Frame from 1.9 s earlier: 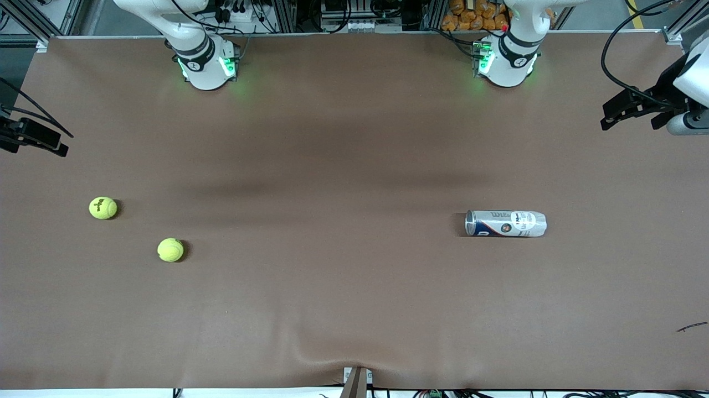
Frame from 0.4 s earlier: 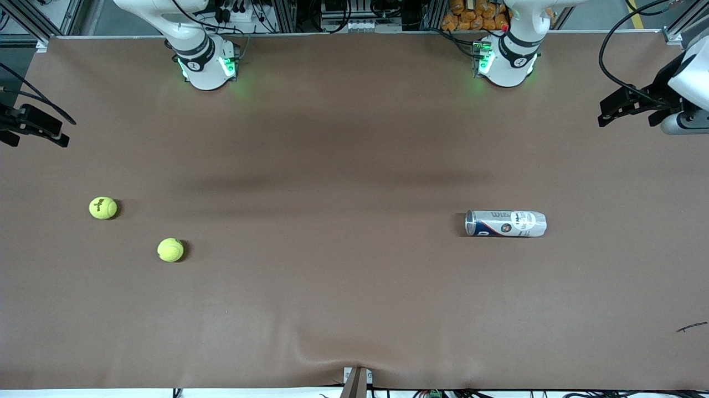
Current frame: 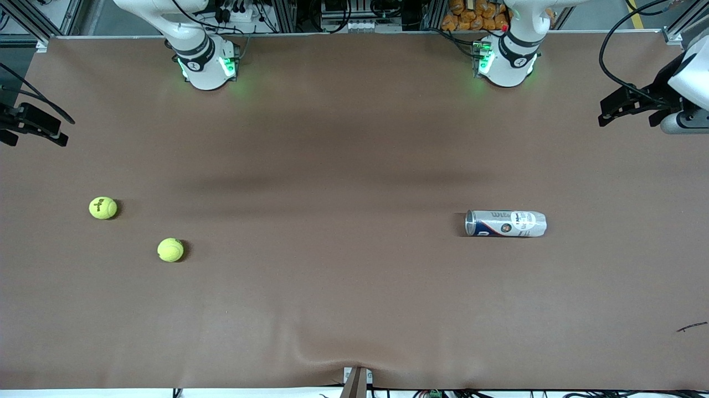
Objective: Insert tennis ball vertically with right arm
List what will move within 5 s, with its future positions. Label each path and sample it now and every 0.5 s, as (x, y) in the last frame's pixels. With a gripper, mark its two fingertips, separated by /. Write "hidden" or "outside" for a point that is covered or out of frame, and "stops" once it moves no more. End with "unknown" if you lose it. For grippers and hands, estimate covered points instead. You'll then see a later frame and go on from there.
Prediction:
robot's left gripper: (601, 123)/(646, 122) (602, 122)/(648, 121) (604, 120)/(650, 118) (597, 124)/(642, 126) (579, 138)/(622, 143) (547, 152)/(586, 162) (525, 156)/(560, 173) (514, 166)/(542, 186) (512, 180)/(532, 205) (514, 197)/(523, 225) (521, 202)/(526, 230)

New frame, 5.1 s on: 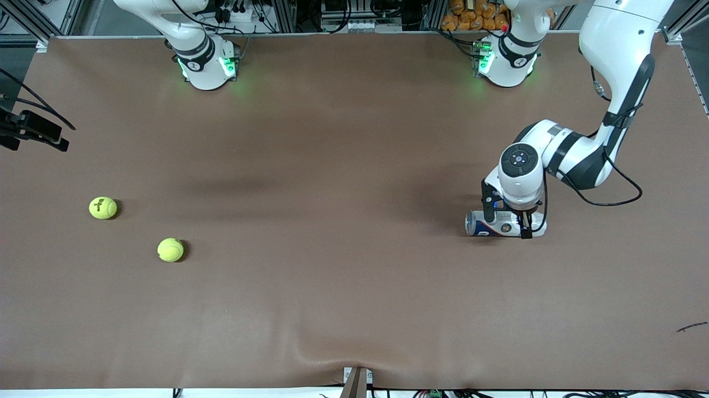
tennis ball can: (505, 223) (505, 223) (505, 223) (505, 223) (505, 223) (505, 223) (505, 223) (505, 223) (505, 223) (481, 226) (434, 224)
robot's left gripper: (520, 202)/(525, 230) (518, 203)/(521, 231) (515, 203)/(518, 232) (515, 203)/(518, 232) (512, 202)/(516, 230) (512, 204)/(515, 232) (512, 204)/(514, 232) (512, 206)/(513, 232) (513, 209)/(514, 231) (494, 215)/(496, 237) (432, 215)/(437, 238)
robot's right gripper: (20, 146)/(66, 147) (20, 146)/(65, 147) (25, 150)/(70, 150) (62, 182)/(102, 183) (81, 198)/(118, 199) (108, 232)/(143, 224) (142, 256)/(172, 243) (146, 258)/(175, 245) (152, 259)/(180, 247) (157, 257)/(184, 245) (158, 257)/(183, 246)

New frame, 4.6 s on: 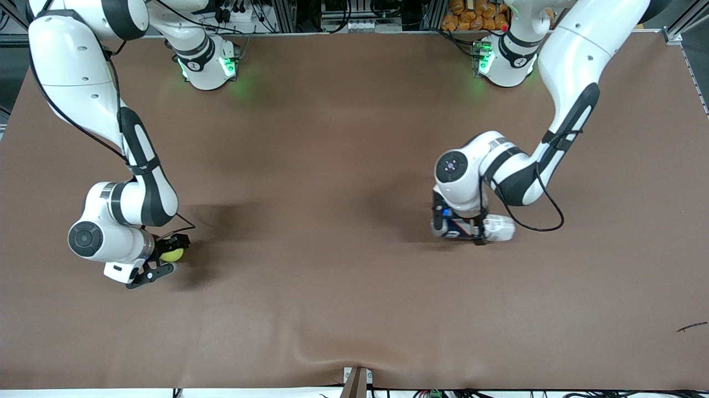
tennis ball can: (473, 227) (421, 223) (369, 218) (318, 214) (320, 217) stops
yellow tennis ball: (171, 250) (167, 250) (162, 250) (159, 250) (199, 238) (250, 224) (293, 211) (314, 204) (320, 209) (324, 224) (326, 228)
robot's left gripper: (479, 215)/(481, 237) (414, 214)/(420, 237) (351, 216)/(361, 239) (317, 212)/(326, 234) stops
robot's right gripper: (156, 257)/(184, 245) (161, 256)/(181, 247) (158, 257)/(178, 249) (152, 254)/(173, 246) (191, 241)/(211, 238) (253, 221)/(275, 224) (288, 208)/(312, 213) (305, 201)/(328, 207) (303, 200)/(332, 207) (273, 214)/(307, 222) (164, 228)/(198, 235)

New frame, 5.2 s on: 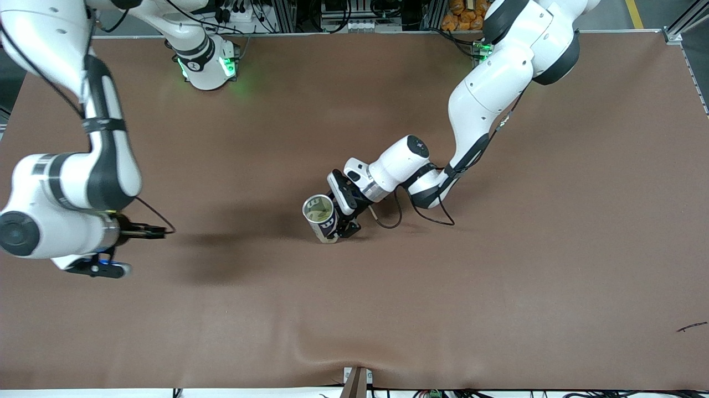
yellow tennis ball with black logo: hidden (103, 208) (103, 208) (102, 207) (102, 207) (100, 209) (112, 218) (135, 230) (212, 222) (289, 213) (323, 216)
robot's right gripper: (127, 226)/(161, 231) (75, 221)/(109, 220) (86, 204)/(116, 203) (86, 201)/(115, 200) (81, 204)/(111, 202) (87, 205)/(108, 204) (81, 225)/(104, 221) (126, 229)/(145, 223) (240, 224)/(259, 223) (301, 204)/(321, 209) (313, 204)/(336, 211)

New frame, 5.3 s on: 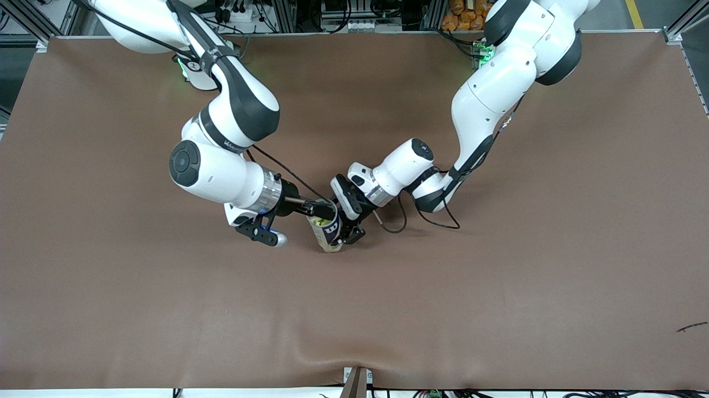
robot's left gripper: (320, 224)/(331, 245) (320, 224)/(331, 245) (324, 224)/(337, 250) (331, 225)/(345, 251) (342, 223)/(356, 248) (393, 252)/(414, 274) (443, 282)/(471, 301) (441, 294)/(471, 313) (439, 290)/(471, 310) (456, 264)/(491, 283) (514, 211)/(556, 224)
robot's right gripper: (305, 207)/(333, 215) (258, 219)/(288, 225) (174, 212)/(206, 213) (84, 184)/(120, 182) (43, 140)/(85, 138) (19, 133)/(65, 131) (16, 123)/(60, 127) (9, 122)/(55, 126) (5, 121)/(51, 126) outside/(42, 126) outside/(43, 126)

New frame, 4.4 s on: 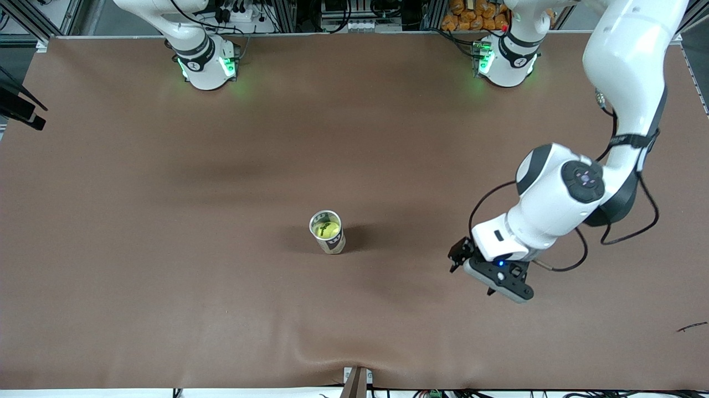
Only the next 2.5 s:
robot's left gripper: (455, 271)/(489, 290) (498, 223)/(538, 237) (581, 173)/(628, 179) (613, 111)/(660, 111) (594, 97)/(641, 95) (602, 103)/(649, 99)

